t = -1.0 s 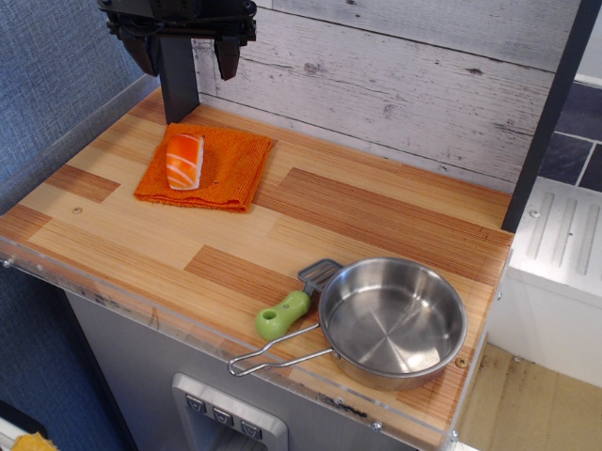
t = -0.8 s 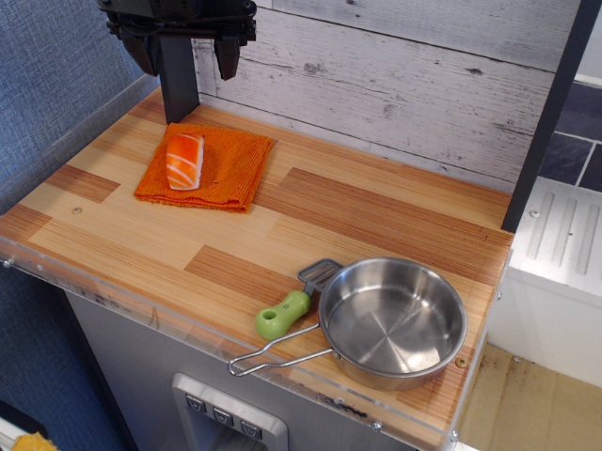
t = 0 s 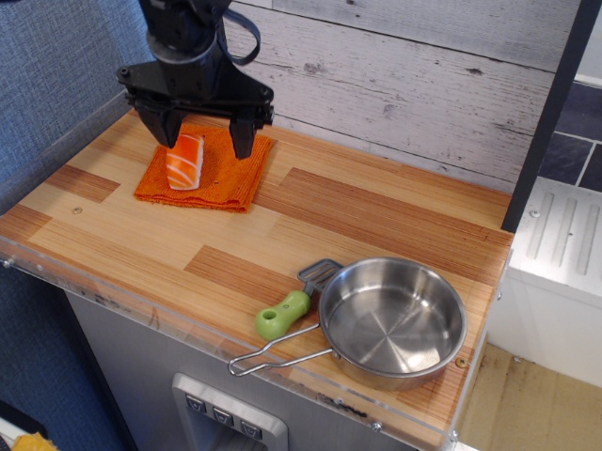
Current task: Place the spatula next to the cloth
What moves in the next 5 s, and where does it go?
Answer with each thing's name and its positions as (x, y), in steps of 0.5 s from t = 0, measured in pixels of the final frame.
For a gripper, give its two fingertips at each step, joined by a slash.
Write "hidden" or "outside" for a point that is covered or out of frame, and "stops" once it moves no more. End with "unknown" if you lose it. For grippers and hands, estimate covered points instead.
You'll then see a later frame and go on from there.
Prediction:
green-handled gray spatula: (297, 300) (297, 300) (297, 300) (297, 299) (294, 297) (291, 292) (276, 281) (232, 203) (250, 149) (273, 165) (296, 182)
black robot gripper: (169, 146)/(243, 157) (174, 208)/(246, 230) (184, 274)/(256, 303) (196, 307)/(265, 340) (214, 309)/(278, 341) (232, 312)/(271, 333) (217, 304)/(252, 322) (176, 233)/(213, 247) (203, 181)/(241, 188) (231, 193)/(267, 200) (262, 209)/(296, 215)

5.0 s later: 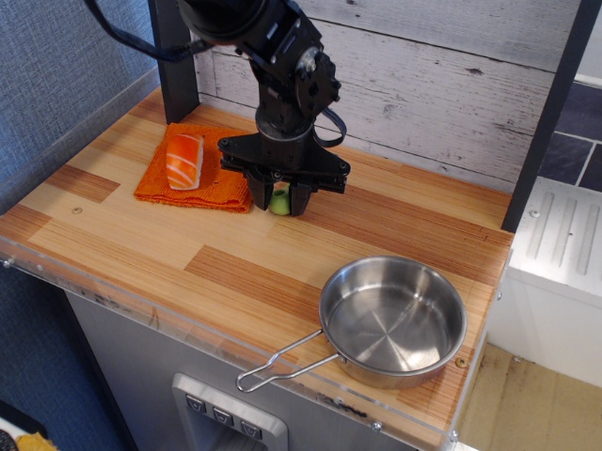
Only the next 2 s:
black robot gripper: (262, 209)/(296, 215) (240, 206)/(298, 218) (241, 206)/(306, 220) (236, 172)/(306, 184) (231, 139)/(306, 148)

